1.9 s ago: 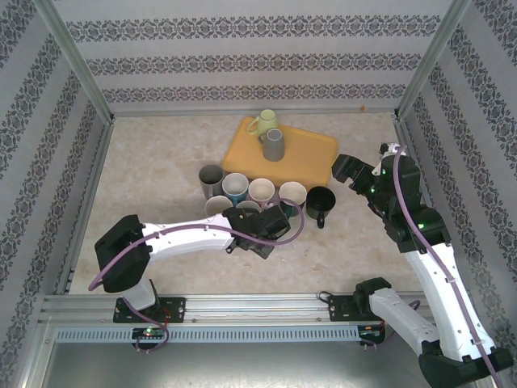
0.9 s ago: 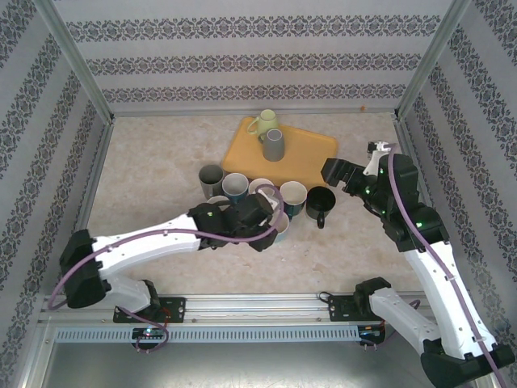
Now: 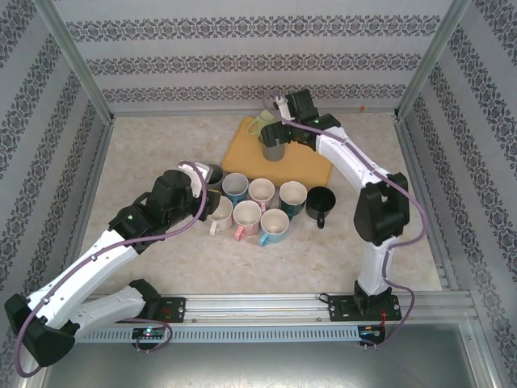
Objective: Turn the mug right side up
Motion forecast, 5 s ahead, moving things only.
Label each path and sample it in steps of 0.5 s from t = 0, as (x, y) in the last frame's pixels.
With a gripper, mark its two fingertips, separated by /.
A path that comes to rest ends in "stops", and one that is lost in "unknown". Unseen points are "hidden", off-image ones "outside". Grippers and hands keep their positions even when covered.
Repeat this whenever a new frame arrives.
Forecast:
gray mug: (273, 145) (273, 145) (273, 145) (275, 144) (278, 144) (282, 136) (274, 127) (269, 132) (265, 146) (262, 155) (262, 155)
robot's left gripper: (204, 187)/(217, 193) (210, 184)/(222, 191) (212, 185)/(225, 191) (212, 185)/(225, 191) (212, 185)/(225, 192) (211, 185)/(224, 192) (224, 176)/(238, 182) (227, 161)/(237, 156) (242, 165)/(246, 151) (247, 160)/(248, 152) (247, 158)/(247, 156)
robot's right gripper: (268, 135)/(294, 127) (269, 132)/(289, 121) (264, 145)/(283, 133) (268, 143)/(282, 135) (271, 149)/(285, 141) (279, 128)/(296, 122) (275, 123)/(294, 111) (265, 155)/(281, 134) (261, 167)/(273, 146) (257, 173)/(267, 152) (258, 176)/(268, 152)

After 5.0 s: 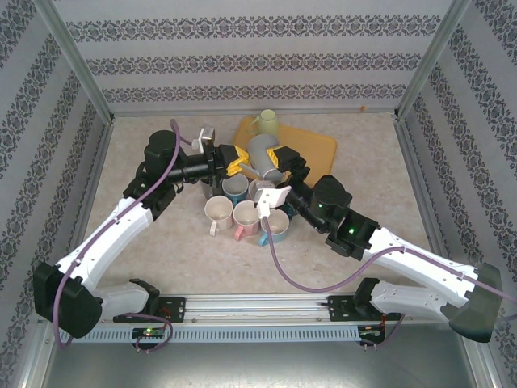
gray mug: (263, 155) (242, 146) (279, 196) (319, 248) (313, 242) (307, 236) (305, 234) stops
robot's left gripper: (247, 158)/(247, 156) (222, 147)/(223, 145) (261, 189)/(263, 191) (305, 245)/(306, 249) (302, 241)/(304, 244) (295, 240)/(298, 243) (294, 239)/(296, 242) (292, 237)/(296, 242) (291, 240)/(294, 243) stops
robot's right gripper: (258, 175)/(268, 152) (260, 187)/(278, 151) (322, 121)/(353, 115) (344, 131)/(374, 132) (337, 141)/(367, 141) (334, 146)/(364, 145) stops

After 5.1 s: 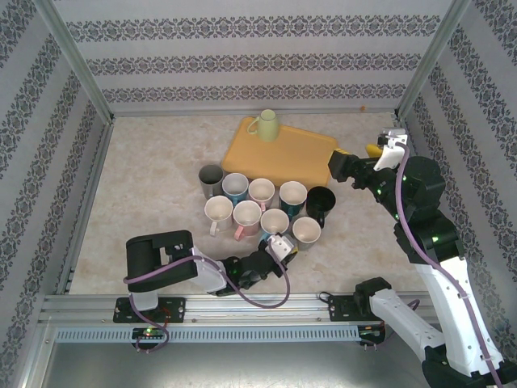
light green mug: (266, 125) (266, 125) (266, 125) (266, 125) (266, 125) (266, 125) (266, 125) (266, 125) (263, 127) (266, 138) (267, 138)
robot's left gripper: (291, 241)/(295, 245) (291, 236)/(300, 245) (288, 236)/(298, 247) (294, 214)/(306, 227) (221, 157)/(236, 163) (217, 172)/(233, 179) (222, 174)/(236, 180) stops
robot's right gripper: (335, 149)/(365, 147) (334, 151)/(365, 149) (334, 151)/(365, 149) (325, 147)/(355, 146) (295, 119)/(322, 118) (268, 117)/(287, 103) (260, 121)/(278, 108) (260, 125)/(278, 112) (259, 128)/(271, 119) (261, 139)/(276, 129) (256, 138)/(274, 126)

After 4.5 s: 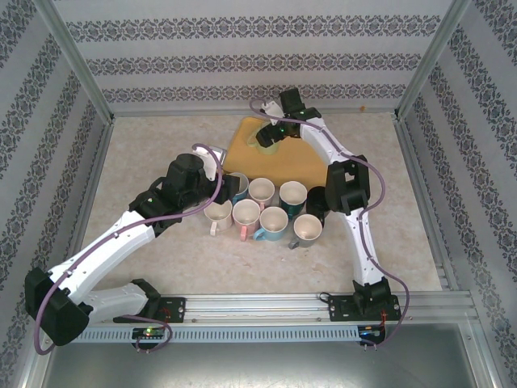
light green mug: (266, 138) (267, 138) (268, 138) (269, 138) (274, 109) (269, 131) (265, 148) (264, 155) (265, 156) (267, 157) (264, 184)
robot's left gripper: (223, 173)/(238, 178) (224, 173)/(238, 179) (224, 172)/(238, 178) (222, 172)/(237, 178) (219, 163)/(236, 166) (238, 162)/(242, 152) (243, 165)/(239, 149) (249, 168)/(245, 156) (251, 165)/(250, 161) (252, 165)/(251, 162) (232, 162)/(233, 160)
robot's right gripper: (261, 139)/(276, 129) (256, 138)/(274, 126) (259, 140)/(270, 132) (265, 134)/(278, 129) (273, 104)/(288, 98) (266, 139)/(281, 125) (263, 161)/(276, 141) (258, 171)/(270, 150) (260, 173)/(270, 151) (257, 184)/(271, 151) (279, 170)/(306, 141)

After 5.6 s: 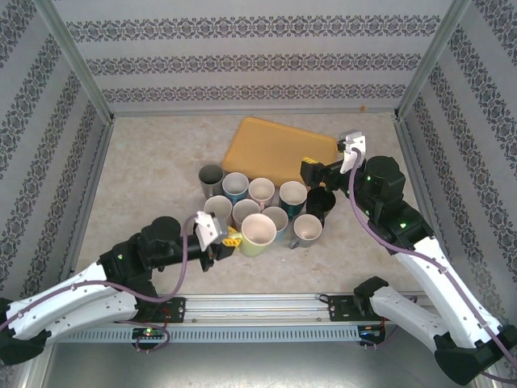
light green mug: (256, 234) (269, 259) (273, 255) stops
robot's left gripper: (239, 236)/(240, 240) (255, 261)/(257, 266) (258, 260)/(260, 264) (260, 257)/(262, 261) (260, 255)/(263, 261) (260, 256)/(266, 265) (258, 248)/(268, 263) (244, 219)/(260, 240) (180, 148)/(210, 152) (128, 172)/(159, 167) (140, 188)/(168, 184)
robot's right gripper: (304, 158)/(335, 148) (304, 164)/(333, 155) (304, 166)/(333, 157) (303, 168)/(333, 159) (304, 168)/(333, 159) (304, 168)/(333, 160) (304, 171)/(334, 162) (308, 166)/(337, 157) (338, 142)/(370, 148) (359, 174)/(388, 182) (347, 185)/(374, 190)

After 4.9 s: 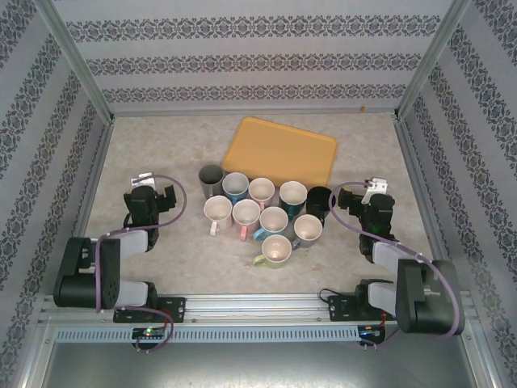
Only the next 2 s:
robot's left gripper: (137, 192)/(165, 187) (147, 184)/(174, 182) stops
robot's right gripper: (348, 188)/(375, 193) (338, 175)/(365, 178) stops

